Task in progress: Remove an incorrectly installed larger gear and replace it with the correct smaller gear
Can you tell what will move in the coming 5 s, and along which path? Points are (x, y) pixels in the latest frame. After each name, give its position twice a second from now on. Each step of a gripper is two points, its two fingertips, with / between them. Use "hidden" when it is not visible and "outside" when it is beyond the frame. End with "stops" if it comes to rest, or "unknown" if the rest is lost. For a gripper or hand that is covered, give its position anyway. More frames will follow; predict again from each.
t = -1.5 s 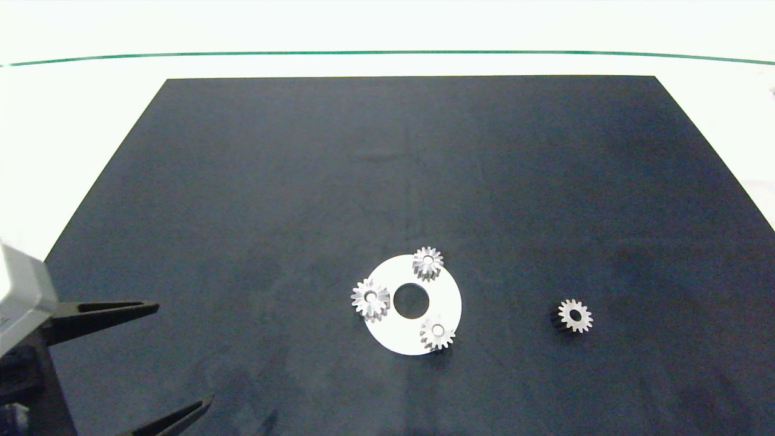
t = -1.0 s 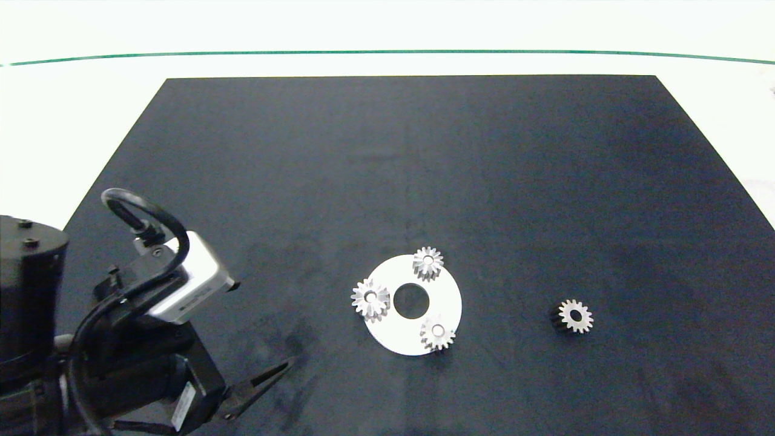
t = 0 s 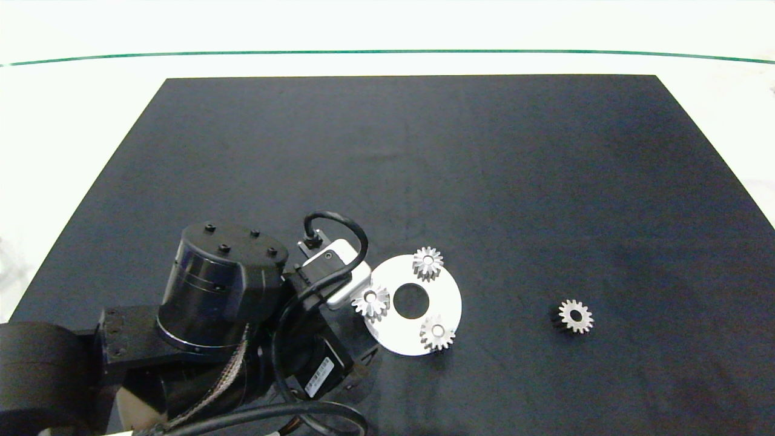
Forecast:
robot's left gripper: (329, 285)/(377, 351) (347, 279)/(394, 341) (355, 278)/(400, 336) (359, 279)/(399, 329) (365, 281)/(397, 322) (365, 287)/(390, 318) (368, 290)/(387, 313) (372, 296)/(383, 310) stops

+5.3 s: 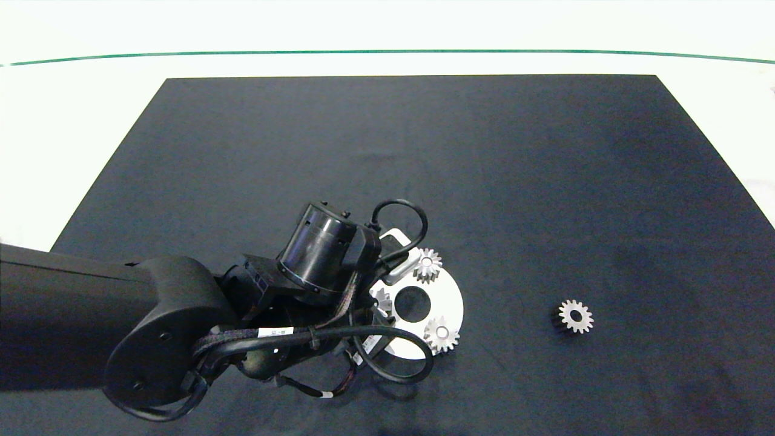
robot's left gripper: (374, 300)/(383, 313) (371, 302)/(381, 315) (373, 304)/(380, 313) (373, 312)/(375, 314) (372, 306)/(373, 308) (371, 298)/(373, 300) (366, 298)/(368, 300) (340, 270)/(390, 333) (338, 274)/(388, 338) stops

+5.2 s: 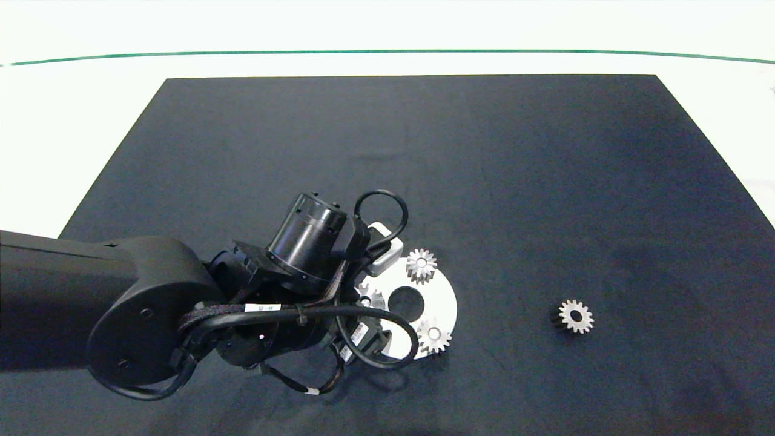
larger silver gear: (367, 303) (367, 303) (367, 303) (367, 303) (367, 303) (367, 303) (368, 304) (369, 302) (366, 299) (346, 286) (297, 270)
robot's left gripper: (341, 281)/(388, 335) (344, 283)/(388, 331) (348, 286)/(387, 324) (353, 293)/(383, 323) (358, 298)/(381, 320) (362, 303)/(377, 317) (365, 307)/(378, 319) (366, 302)/(380, 315) (362, 302)/(375, 315) (347, 292)/(362, 305) (290, 276)/(305, 286)

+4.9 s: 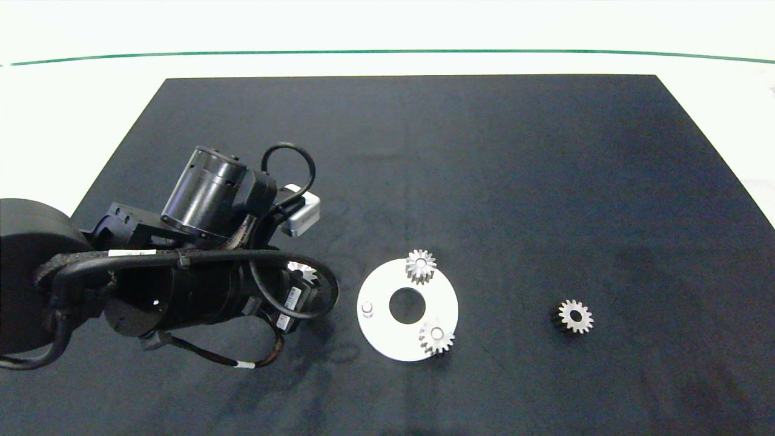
larger silver gear: (302, 271) (269, 265) (255, 266) (250, 268) stops
robot's left gripper: (298, 278)/(312, 289) (264, 271)/(279, 279) (247, 269)/(262, 275) (226, 263)/(281, 289) (218, 256)/(276, 282) (155, 238)/(226, 262) (68, 227)/(160, 247) outside/(92, 273) outside/(65, 275) outside/(57, 276) outside/(52, 276)
robot's right gripper: outside outside outside outside outside (771, 332)/outside (687, 316)/(762, 285) (607, 328)/(664, 287) (574, 325)/(630, 286) (549, 326)/(601, 289) (546, 325)/(593, 292)

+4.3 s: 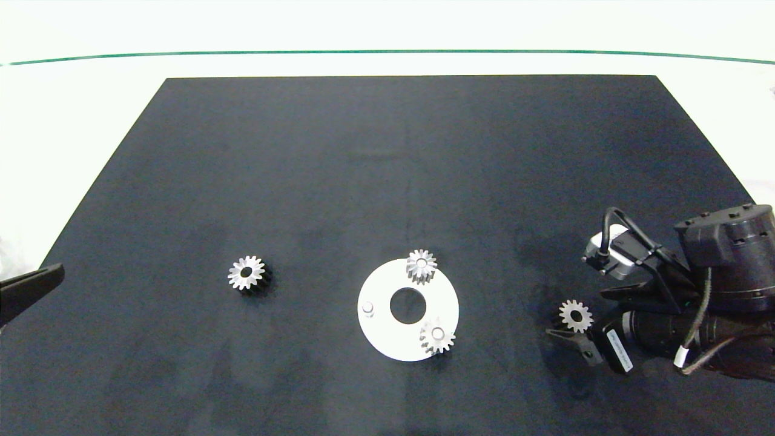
smaller silver gear: (574, 316) (574, 316) (574, 316) (574, 316) (574, 316) (575, 316) (576, 314) (578, 304) (563, 278) (516, 261) (456, 255)
robot's left gripper: outside/(58, 276) outside/(54, 276) outside/(52, 277) outside/(51, 277) outside/(48, 278) outside/(47, 279) outside/(46, 279) outside/(51, 293) outside/(35, 298) outside outside
robot's right gripper: (554, 329)/(606, 291) (545, 325)/(594, 290) (549, 325)/(591, 295) (552, 321)/(587, 299) (556, 318)/(583, 302) (561, 320)/(579, 309) (566, 318)/(576, 312) (569, 305)/(578, 299) (556, 274)/(565, 267) (506, 264)/(515, 256) (443, 257)/(451, 249)

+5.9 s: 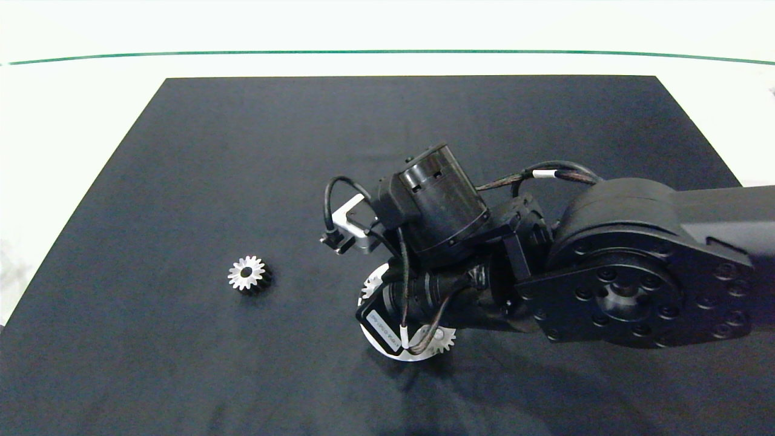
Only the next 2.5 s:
smaller silver gear: (377, 294) (373, 302) (367, 302) stops
robot's right gripper: (370, 295)/(379, 285) (366, 306)/(375, 296) (358, 299)/(366, 289) (353, 303)/(361, 294) (333, 330)/(384, 273) (345, 324)/(398, 266)

